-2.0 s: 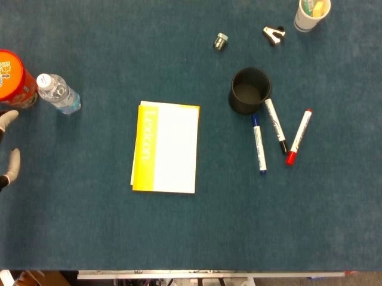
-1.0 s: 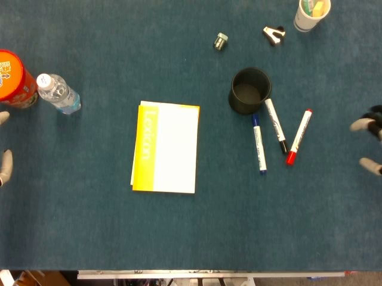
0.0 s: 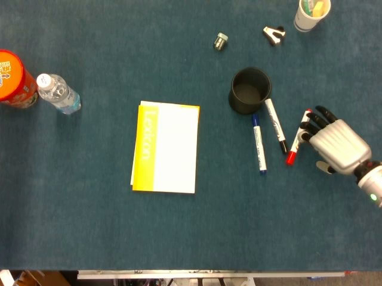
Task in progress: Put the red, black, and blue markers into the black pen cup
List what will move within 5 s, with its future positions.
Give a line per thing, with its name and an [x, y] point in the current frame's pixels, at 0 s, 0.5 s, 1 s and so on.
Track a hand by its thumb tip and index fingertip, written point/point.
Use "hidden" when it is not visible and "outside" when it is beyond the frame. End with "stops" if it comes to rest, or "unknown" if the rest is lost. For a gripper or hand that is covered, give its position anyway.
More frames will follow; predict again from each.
red-capped marker: [299, 137] [300, 138] [305, 141] [306, 142] [306, 142] [306, 142] [310, 142] [314, 145] [319, 150] [306, 140] [273, 112]
right robot hand: [318, 163]/[301, 141] [312, 160]/[296, 138] [313, 163]/[298, 142] [307, 158]/[295, 144] [306, 162]/[294, 150] [307, 164]/[297, 154] [311, 163]/[303, 154] [310, 161]/[304, 155] [310, 163]/[307, 157] [298, 153]/[295, 144] [271, 121]/[270, 111]

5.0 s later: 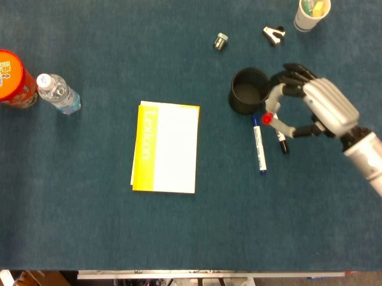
red-capped marker: [273, 112] [244, 93] [243, 94] [246, 93] stops
black-capped marker: [277, 126] [277, 126] [277, 126] [277, 126] [277, 126] [277, 126] [277, 126] [277, 126] [277, 126] [278, 124] [285, 122]
right robot hand: [271, 121]/[270, 111] [241, 98]/[240, 88] [244, 98]/[235, 76] [261, 102]/[246, 60] [288, 153]/[277, 149] [297, 151]/[287, 147] [294, 151]/[282, 145] [292, 150]/[279, 143] [290, 149]/[278, 143] [288, 147]/[277, 141] [288, 146]/[279, 141]

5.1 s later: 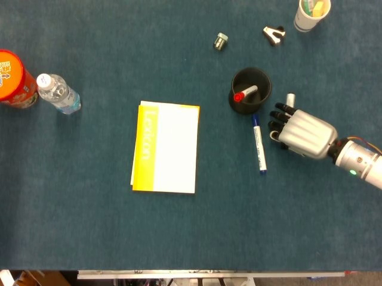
black-capped marker: [288, 122] [293, 124] [290, 118] [279, 100] [255, 85] [251, 83] [247, 82] stops
right robot hand: [288, 146]/[279, 141] [288, 146]/[281, 142] [288, 139]/[281, 131] [282, 110]/[277, 100] [259, 90]/[254, 81] [260, 110]/[251, 97] [266, 149]/[247, 128] [277, 164]/[263, 154] [274, 170]/[260, 164] [270, 169]/[257, 165] [269, 167]/[258, 164]

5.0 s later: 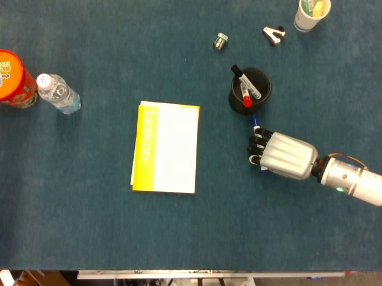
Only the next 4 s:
blue-capped marker: [260, 144] [269, 143] [258, 145] [255, 127] [271, 92] [256, 91] [248, 89] stops
right robot hand: [269, 167]/[258, 164] [268, 165]/[258, 162] [261, 164]/[254, 160] [264, 147]/[259, 137] [278, 104]/[276, 92] [265, 98]/[260, 68] [275, 94]/[269, 47] [337, 102]/[333, 65] outside

